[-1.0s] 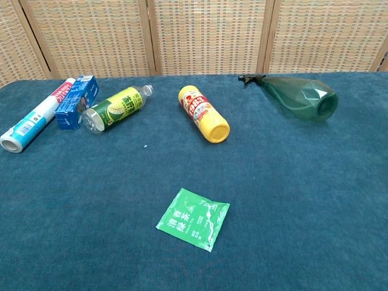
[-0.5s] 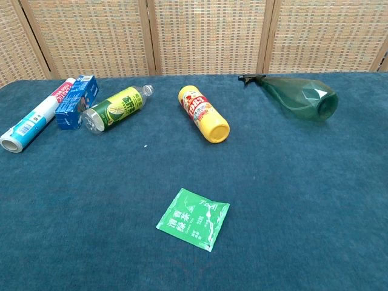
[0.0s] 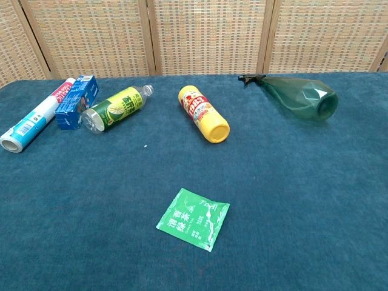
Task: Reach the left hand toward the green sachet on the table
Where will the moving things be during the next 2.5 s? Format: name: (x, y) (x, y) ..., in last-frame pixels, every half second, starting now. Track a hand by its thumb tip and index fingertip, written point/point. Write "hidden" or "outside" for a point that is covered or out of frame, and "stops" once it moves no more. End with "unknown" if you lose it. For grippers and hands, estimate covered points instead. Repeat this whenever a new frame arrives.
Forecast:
left robot hand: outside outside (22, 124)/(90, 103) (89, 165)/(148, 160) (111, 194)/(162, 195) (122, 207)/(164, 213)

